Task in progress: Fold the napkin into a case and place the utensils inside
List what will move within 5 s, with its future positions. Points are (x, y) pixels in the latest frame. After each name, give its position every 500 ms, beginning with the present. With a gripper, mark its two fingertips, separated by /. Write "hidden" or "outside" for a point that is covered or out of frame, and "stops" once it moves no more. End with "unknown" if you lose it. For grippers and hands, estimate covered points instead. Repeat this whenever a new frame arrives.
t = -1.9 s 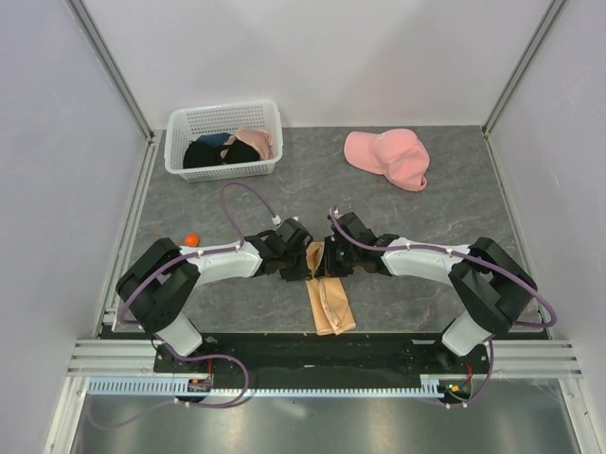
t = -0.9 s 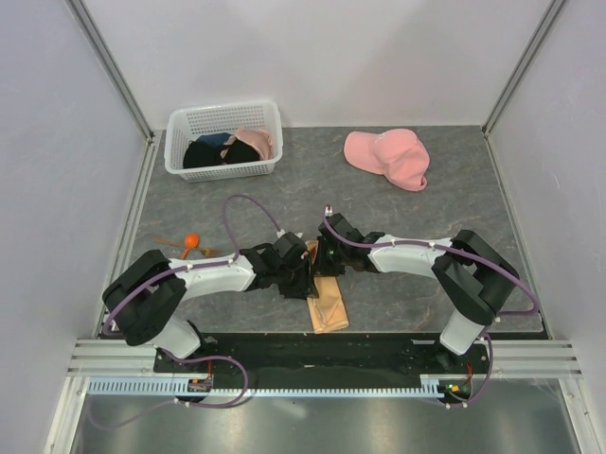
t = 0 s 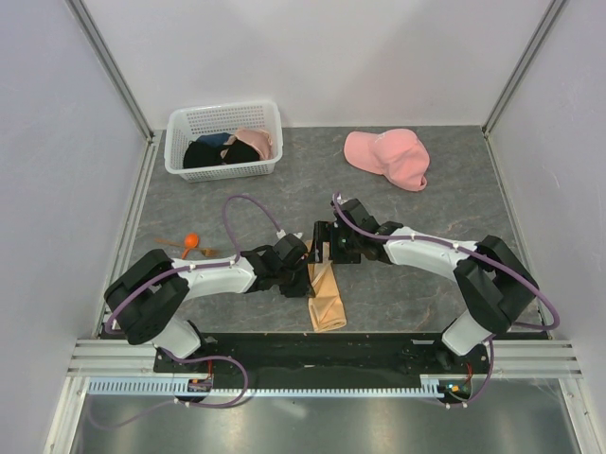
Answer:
peach cloth napkin: (325, 288) (324, 287) (324, 287) (324, 287) (324, 287) (322, 287) (320, 287) (317, 289) (315, 291) (313, 293) (312, 296)
robot's left gripper: (312, 295)/(313, 295) (312, 295)/(314, 295) (313, 295)/(314, 295) (313, 295)/(313, 295) (313, 295)/(313, 295) (313, 295)/(314, 295) (300, 261)/(304, 261) (296, 251)/(301, 251) (295, 251)/(302, 252) (295, 254)/(296, 254) (294, 253)/(294, 253)
robot's right gripper: (309, 260)/(333, 260) (325, 259)/(348, 263) (325, 254)/(341, 259) (328, 251)/(338, 254) (330, 250)/(336, 252) (333, 251)/(333, 251) (331, 247)/(331, 247) (324, 253)/(324, 253) (319, 251)/(319, 251) (313, 253)/(313, 253) (304, 260)/(304, 260)

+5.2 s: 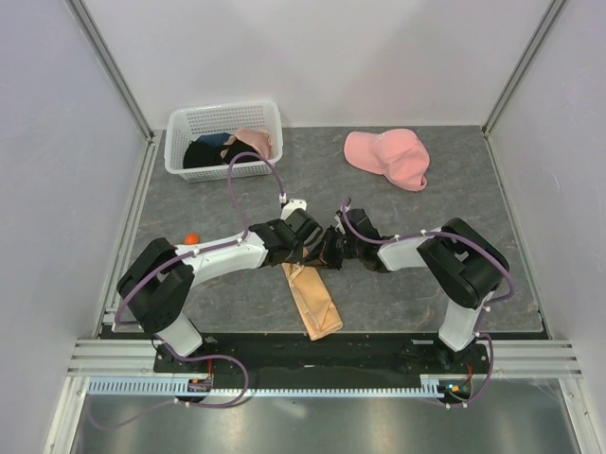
robot's left gripper: (293, 254)/(293, 254) (291, 256)/(291, 256) (289, 260)/(289, 260) (289, 258)/(290, 258) (305, 258)/(305, 258) (313, 253)/(313, 253) (304, 251)/(304, 251) (311, 253)/(311, 253) (308, 252)/(308, 252) (313, 256)/(313, 256) (296, 245)/(296, 245)
robot's right gripper: (302, 263)/(302, 263) (291, 264)/(291, 264) (298, 265)/(298, 265) (317, 256)/(317, 256) (322, 254)/(322, 254) (319, 250)/(319, 250) (319, 249)/(319, 249) (309, 249)/(309, 249) stops

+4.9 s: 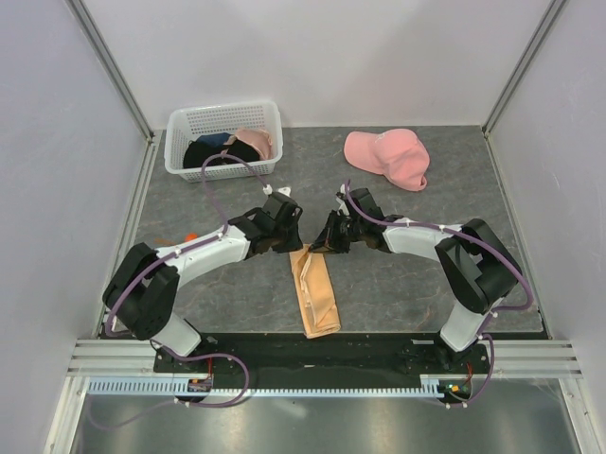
peach cloth napkin: (314, 292) (314, 292) (314, 292) (315, 295) (316, 298) (320, 298) (326, 298) stops
robot's left gripper: (301, 246)/(301, 246) (295, 250)/(301, 251) (299, 252)/(305, 253) (301, 252)/(301, 252) (304, 253)/(304, 253) (302, 252)/(302, 252) (303, 257)/(303, 257) (302, 258)/(302, 258) stops
robot's right gripper: (311, 250)/(311, 250) (311, 251)/(311, 251) (311, 252)/(311, 252) (308, 256)/(308, 256) (299, 259)/(299, 259) (299, 261)/(303, 263) (302, 265)/(302, 265) (303, 265)/(308, 266) (315, 263)/(317, 263) (309, 269)/(309, 269) (308, 268)/(308, 268)

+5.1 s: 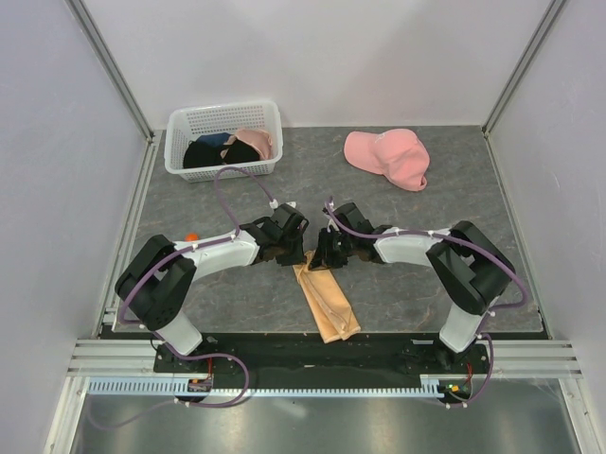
peach cloth napkin: (326, 299) (326, 299) (326, 302) (326, 303) (327, 306) (328, 307) (328, 307) (328, 307) (326, 308) (324, 309) (319, 313)
robot's right gripper: (311, 268)/(311, 268) (311, 280)/(315, 279) (305, 279)/(312, 276) (303, 278)/(312, 274) (304, 282)/(311, 279) (306, 286)/(312, 282) (304, 288)/(311, 282) (310, 283)/(310, 283) (308, 282)/(308, 282) (302, 283)/(302, 283) (298, 285)/(302, 283)

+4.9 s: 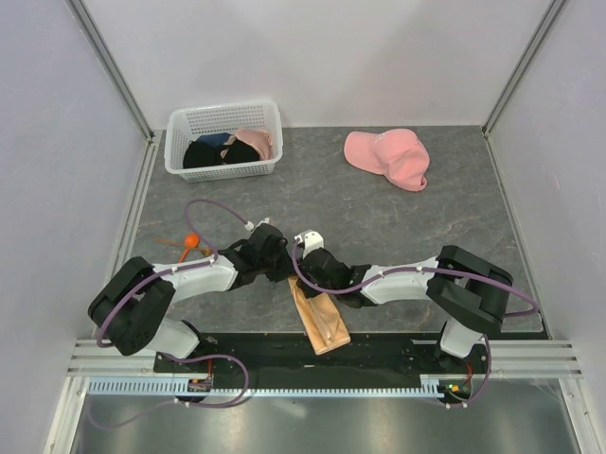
peach cloth napkin: (318, 313) (320, 311) (319, 308) (326, 304) (331, 296) (331, 296) (320, 280) (316, 273) stops
robot's left gripper: (300, 271)/(300, 271) (294, 267)/(301, 264) (280, 286)/(283, 286) (300, 306)/(301, 306) (309, 270)/(311, 269) (302, 304)/(308, 303) (296, 299)/(302, 297) (299, 302)/(304, 300) (300, 297)/(303, 295) (301, 288)/(304, 285) (301, 277)/(302, 277)
robot's right gripper: (298, 283)/(298, 283) (301, 280)/(310, 277) (333, 281)/(342, 281) (332, 285)/(340, 285) (338, 257)/(347, 257) (344, 290)/(355, 290) (328, 271)/(330, 271) (319, 267)/(335, 261) (321, 288)/(331, 281) stops

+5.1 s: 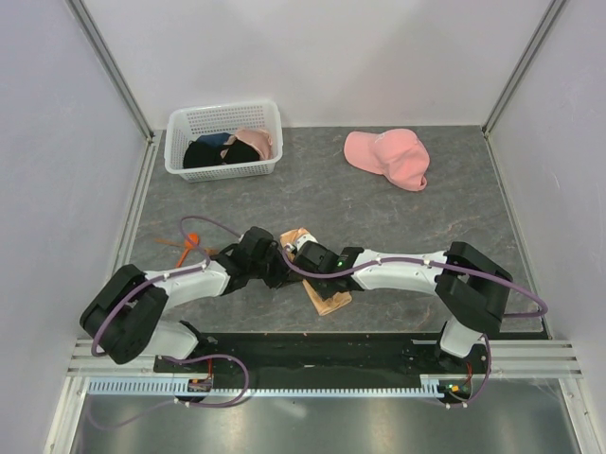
peach cloth napkin: (315, 271) (315, 272) (316, 274) (316, 278) (314, 277) (313, 282) (312, 282) (310, 282) (310, 282) (307, 282) (290, 286)
robot's left gripper: (302, 277)/(303, 277) (305, 277)/(305, 277) (307, 282)/(307, 282) (300, 282)/(300, 282) (305, 261)/(306, 261) (299, 270)/(299, 270) (298, 272)/(298, 272) (299, 272)/(299, 272) (296, 272)/(298, 270) (261, 230)/(267, 225) (235, 244)/(242, 240)
robot's right gripper: (322, 291)/(328, 285) (325, 288)/(325, 288) (317, 287)/(317, 287) (314, 299)/(314, 299) (312, 298)/(312, 298) (304, 295)/(313, 289) (303, 303)/(315, 295) (300, 308)/(313, 298) (308, 301)/(310, 301) (303, 296)/(303, 296) (269, 289)/(269, 289)

